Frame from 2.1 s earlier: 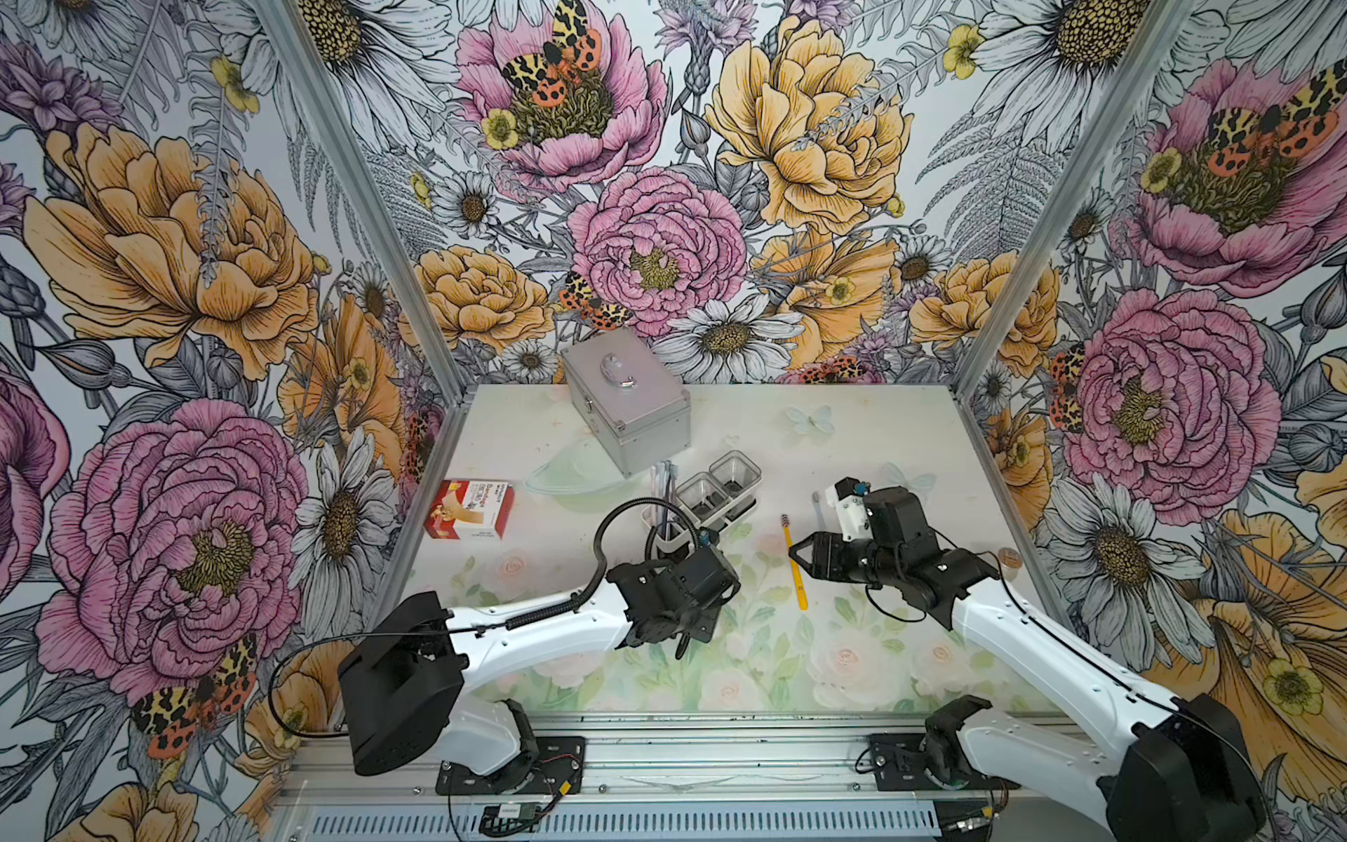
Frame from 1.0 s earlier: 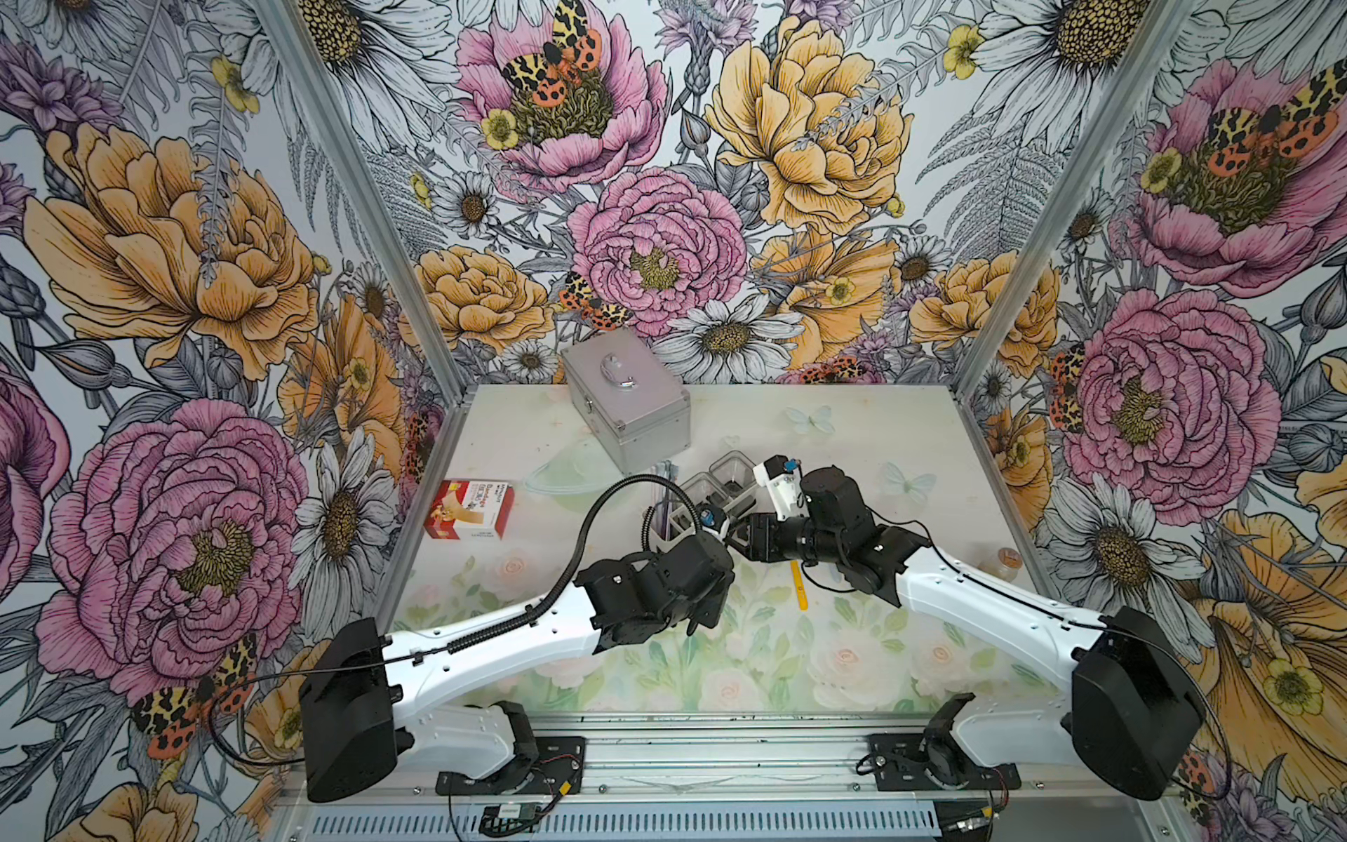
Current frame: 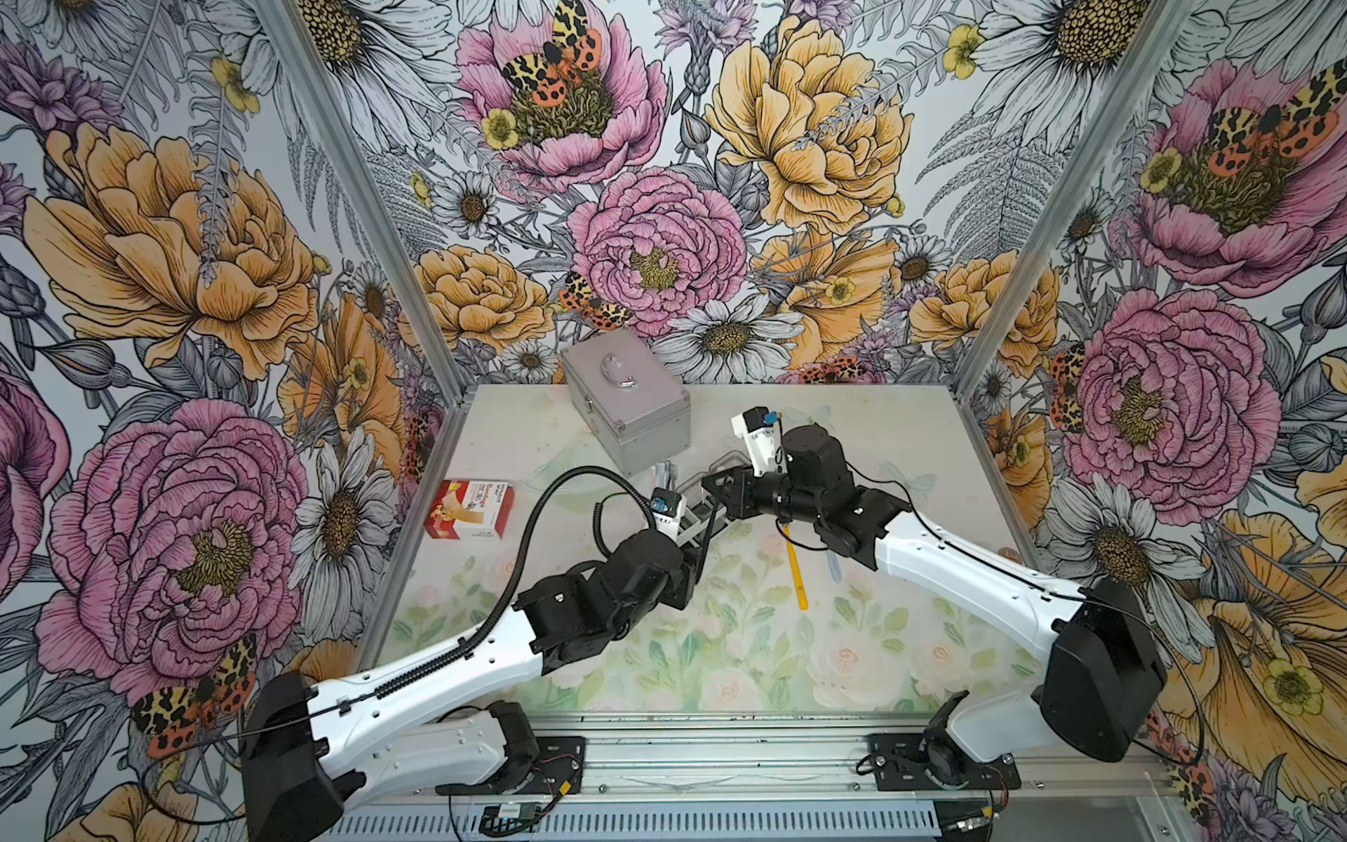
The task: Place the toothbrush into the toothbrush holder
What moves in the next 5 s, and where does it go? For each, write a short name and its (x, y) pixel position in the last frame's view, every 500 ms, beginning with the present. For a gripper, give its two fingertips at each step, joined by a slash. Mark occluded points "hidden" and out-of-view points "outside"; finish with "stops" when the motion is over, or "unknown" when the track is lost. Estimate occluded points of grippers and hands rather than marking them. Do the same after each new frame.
black toothbrush: (701, 547) (705, 490) (701, 484) (687, 500) (680, 508) (680, 509) (680, 509) (680, 509) hidden hidden hidden
robot's left gripper: (666, 540)/(699, 551) (605, 505)/(651, 509) (604, 511)/(650, 515) (605, 513)/(650, 518) (607, 511)/(652, 516) (608, 511)/(654, 517) (612, 511)/(658, 519) (613, 511)/(660, 519) (644, 501)/(689, 514) (683, 497)/(727, 513) (688, 498)/(731, 514)
robot's right gripper: (704, 482)/(706, 481) (705, 434)/(708, 434) (700, 430)/(703, 430) (682, 456)/(685, 454) (671, 481)/(674, 479) (675, 481)/(678, 480) (668, 485)/(693, 475) (686, 465)/(717, 454) (806, 468)/(832, 470) (816, 524)/(841, 525) (827, 526)/(846, 530)

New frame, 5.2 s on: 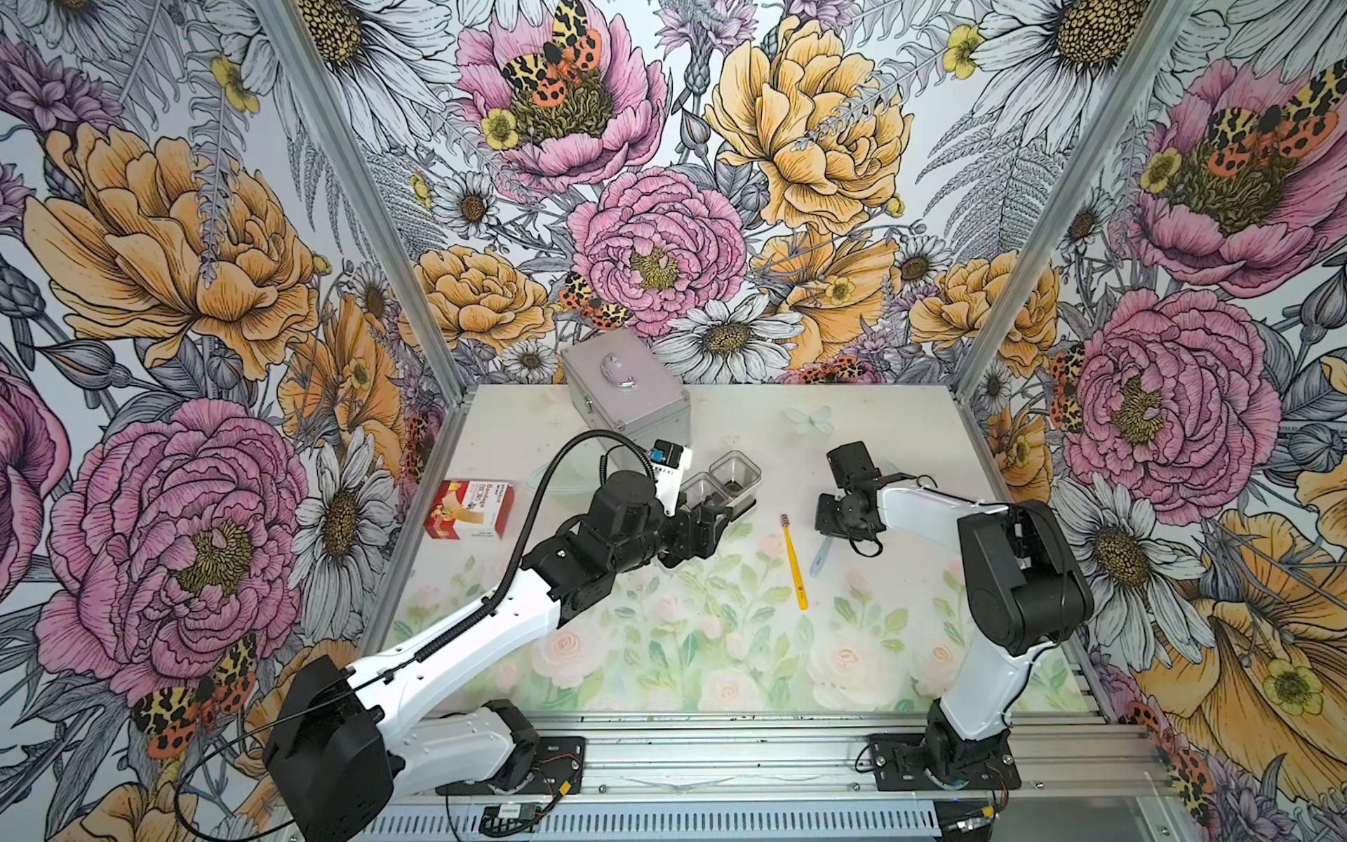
light blue toothbrush: (829, 535) (823, 532) (815, 528) (785, 546) (756, 564) (739, 575) (739, 575) (739, 575) hidden hidden (759, 525)
robot's left gripper: (687, 498)/(730, 512) (684, 495)/(728, 509) (709, 499)/(750, 510) (721, 486)/(762, 495) (727, 479)/(769, 490) (699, 469)/(746, 484) (668, 476)/(716, 491) (652, 475)/(701, 488) (651, 475)/(699, 487) (653, 483)/(702, 492) (661, 481)/(710, 484)
robot's right gripper: (824, 525)/(838, 528) (825, 532)/(828, 533) (809, 518)/(812, 518) (794, 501)/(797, 501) (789, 498)/(793, 498) (764, 556)/(783, 548) (755, 577)/(772, 563) (754, 584)/(764, 574) (756, 584)/(760, 580) (759, 588)/(764, 584) (768, 557)/(774, 553)

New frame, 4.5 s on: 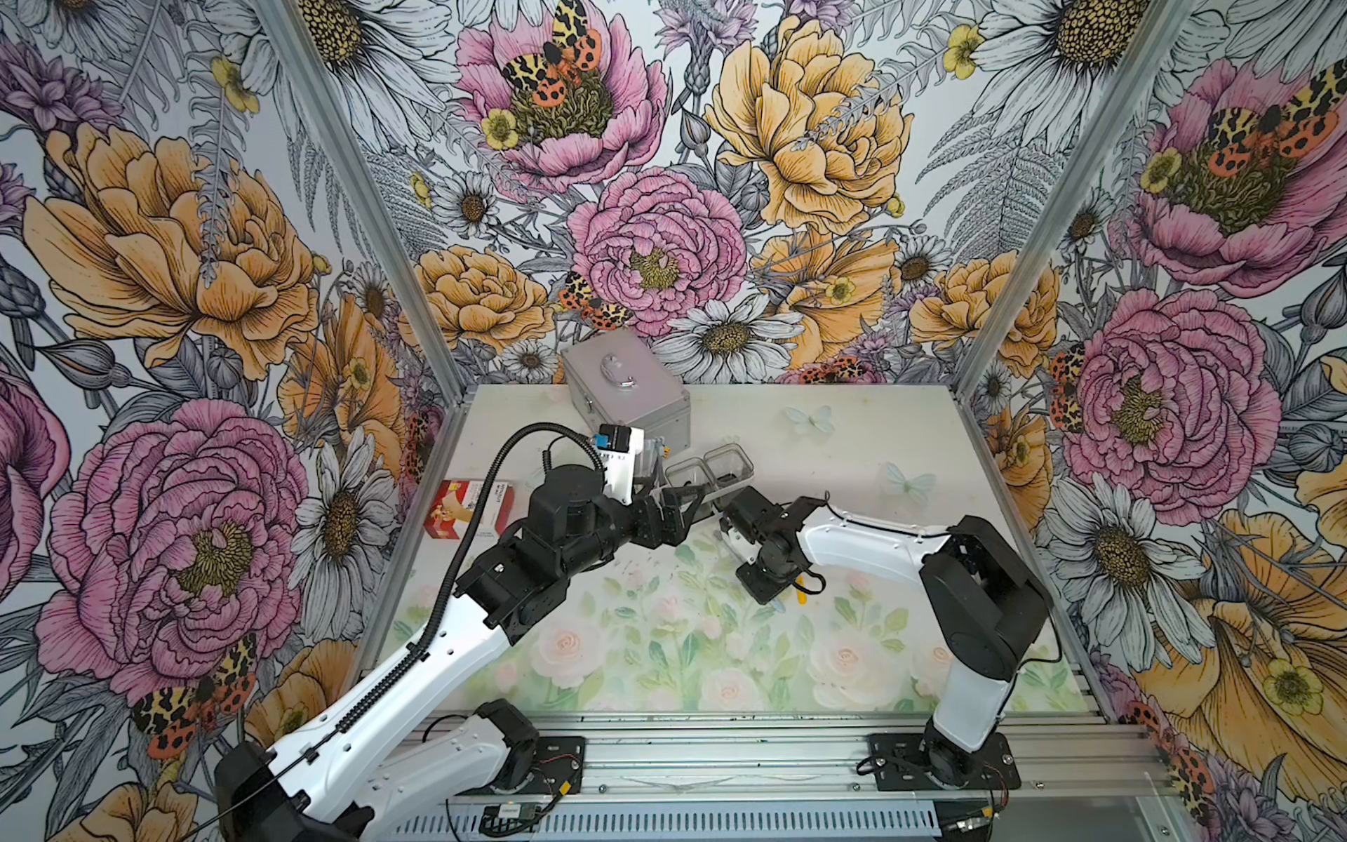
light blue toothbrush: hidden (758, 526) (770, 509) (777, 507) (783, 505) (783, 505) (783, 505) (777, 504) (760, 498) (709, 467) hidden
robot's left gripper: (653, 482)/(702, 491) (661, 482)/(709, 486) (685, 467)/(733, 470) (723, 465)/(766, 468) (741, 467)/(779, 467) (752, 467)/(777, 466) (760, 464)/(780, 463) (776, 459)/(778, 459) (760, 451)/(762, 452) (697, 415)/(700, 416) (657, 408)/(660, 409)
robot's right gripper: (759, 589)/(764, 585) (767, 558)/(772, 555) (776, 539)/(782, 536) (782, 530)/(788, 527) (784, 530)/(790, 527) (784, 529)/(790, 526) (784, 529)/(790, 527) (784, 531)/(790, 528) (788, 527)/(813, 517) (808, 533)/(834, 524) (815, 539)/(842, 530)

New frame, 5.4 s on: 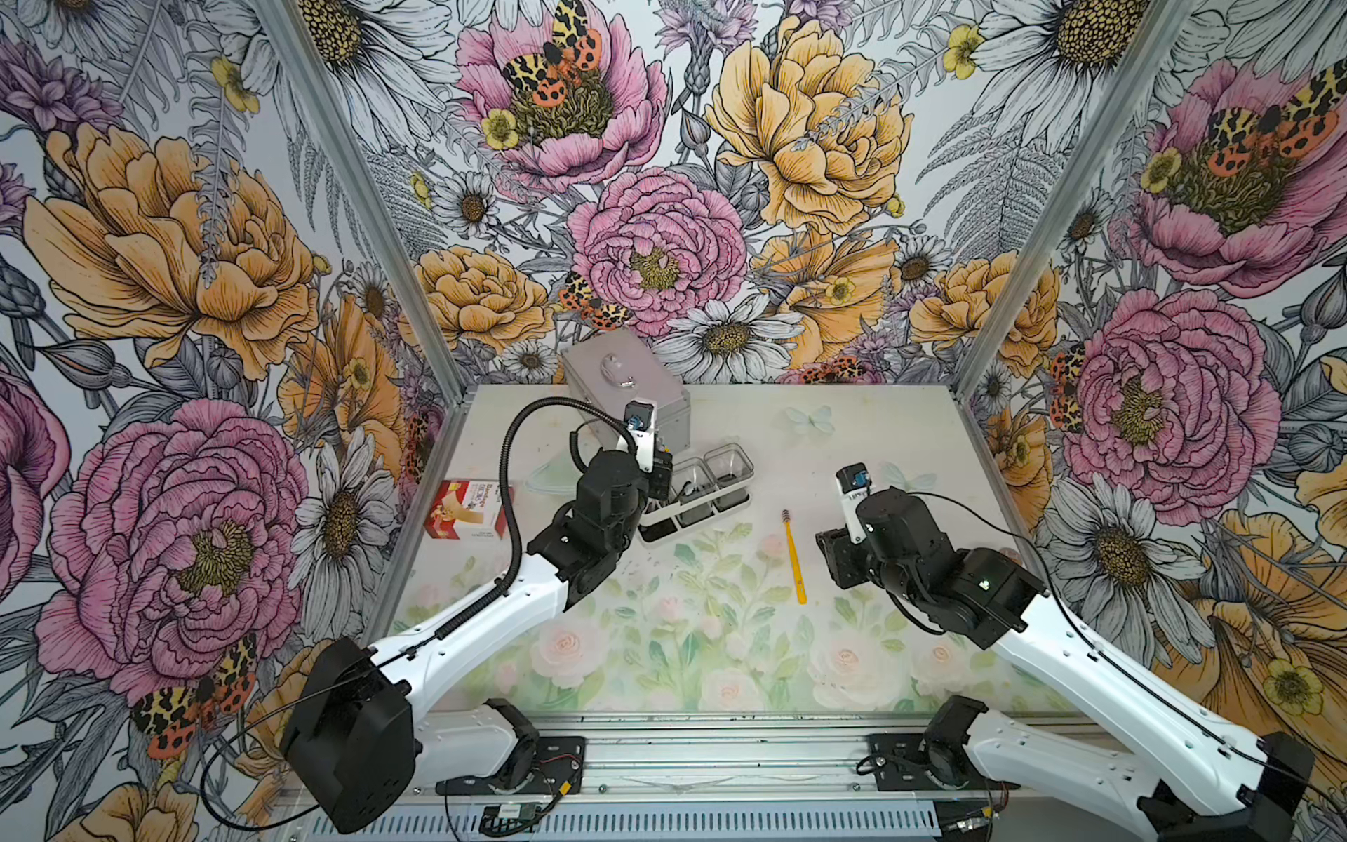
yellow toothbrush: (794, 556) (794, 556) (794, 556) (794, 556) (794, 556) (794, 556) (794, 556) (792, 546) (793, 531) (794, 517) (796, 509)
robot's left gripper: (651, 431)/(654, 432) (649, 448)/(651, 449) (658, 461)/(661, 462) (662, 463)/(665, 464) (660, 467)/(669, 469) (659, 456)/(692, 466) (658, 442)/(696, 453) (659, 452)/(695, 457) (691, 438)/(727, 442) (744, 458)/(774, 464) (760, 465)/(789, 471)
robot's right gripper: (818, 538)/(847, 529) (816, 539)/(844, 530) (813, 541)/(840, 532) (813, 541)/(841, 532) (809, 543)/(840, 534) (796, 566)/(826, 559) (792, 588)/(813, 584) (793, 577)/(797, 576) (789, 551)/(793, 550) (796, 544)/(800, 543) (803, 548)/(808, 547)

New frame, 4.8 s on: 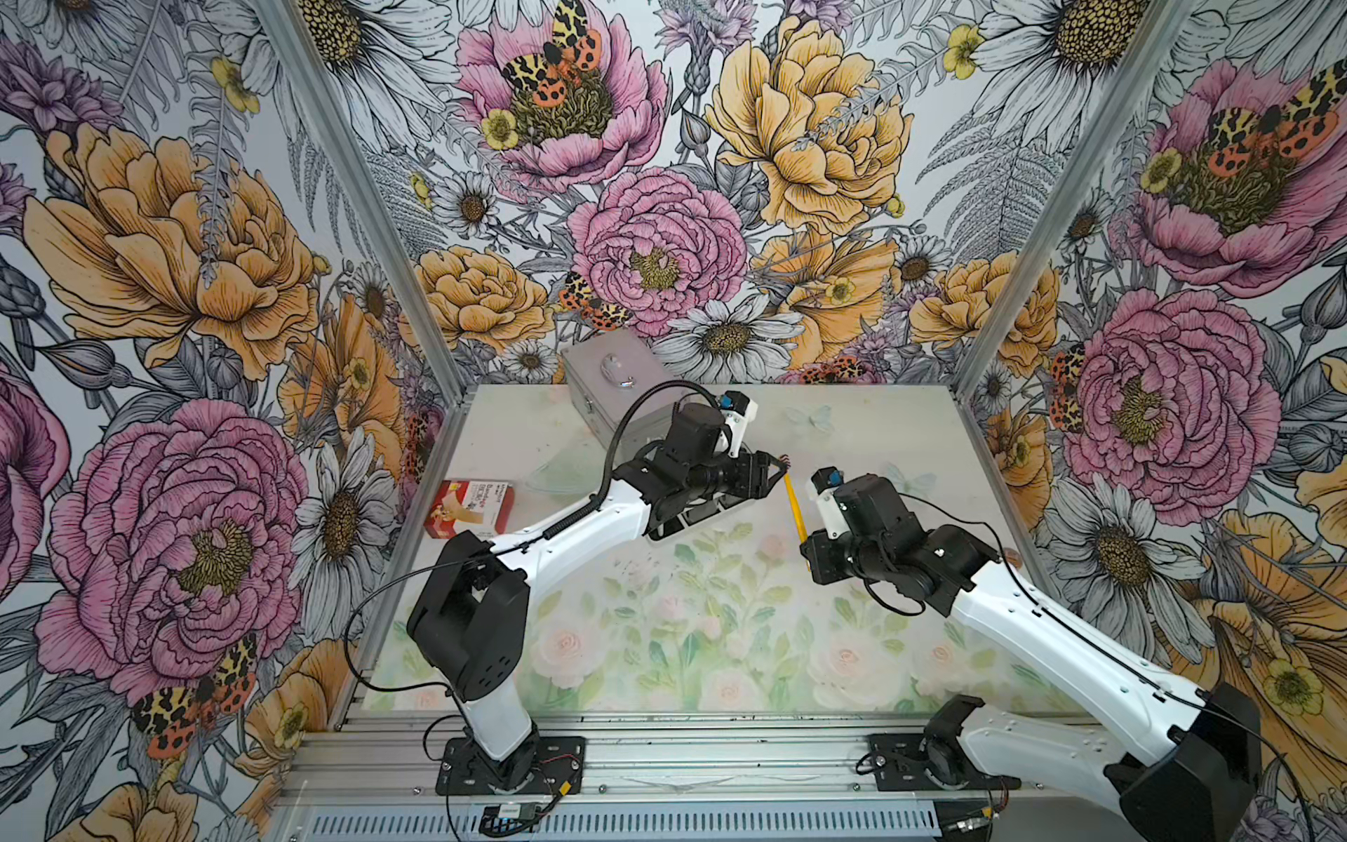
yellow toothbrush: (796, 509) (798, 509) (773, 497) (739, 481) hidden hidden hidden hidden hidden hidden hidden
robot's left gripper: (755, 462)/(785, 469) (777, 473)/(801, 477) (807, 474)/(809, 474) (744, 447)/(746, 448) (680, 426)/(683, 427) (678, 428)/(681, 429) (680, 435)/(683, 436) (682, 441)/(685, 442) (682, 442)/(685, 443) (676, 441)/(689, 444) (670, 440)/(701, 446)

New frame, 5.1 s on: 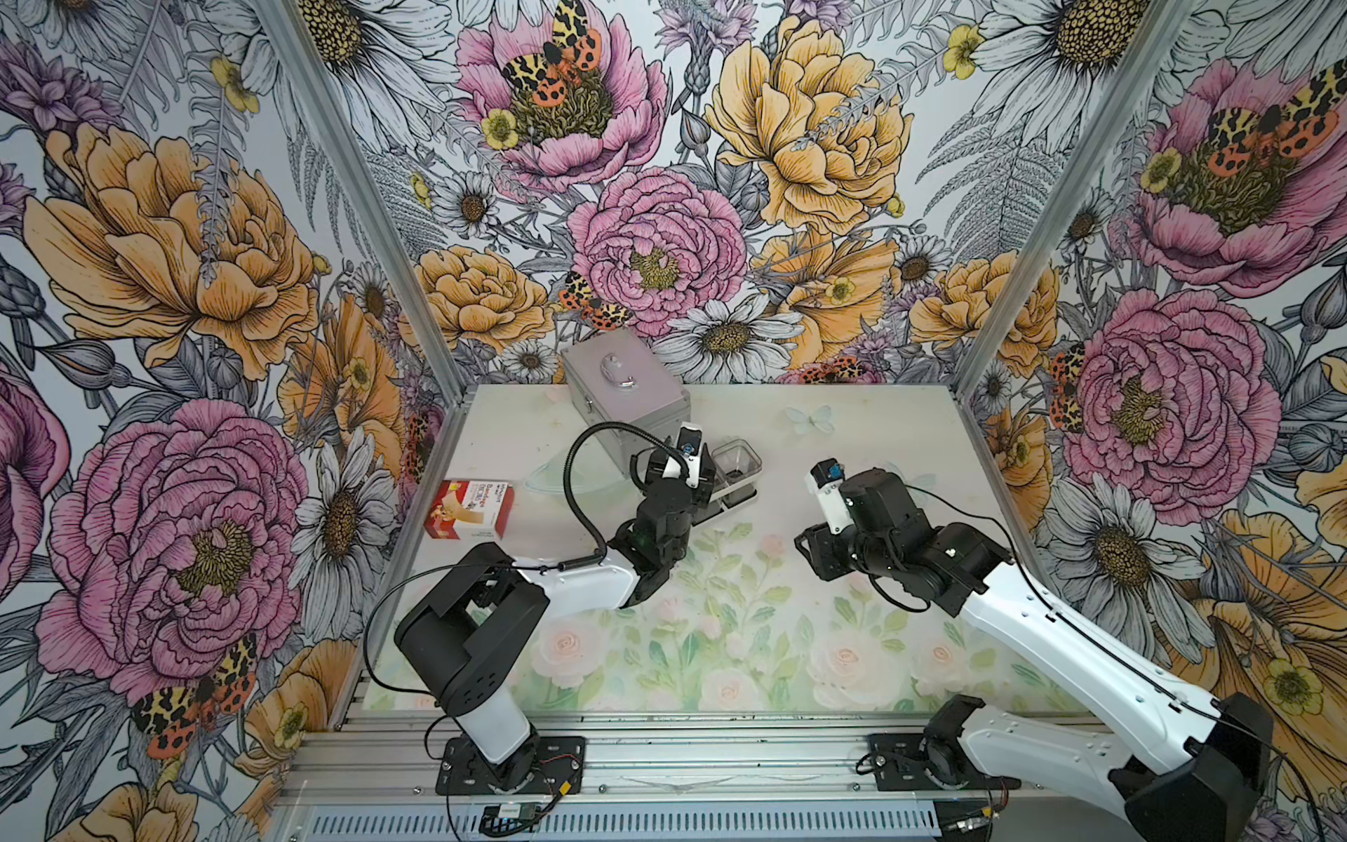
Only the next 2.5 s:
robot's left gripper: (671, 439)/(704, 447) (668, 422)/(714, 433) (598, 454)/(658, 458) (531, 489)/(590, 486) (499, 492)/(557, 484) (488, 493)/(544, 483)
robot's right gripper: (797, 542)/(818, 535) (802, 537)/(829, 528) (866, 497)/(913, 497) (892, 514)/(951, 525) (922, 503)/(978, 521) (914, 483)/(961, 498)

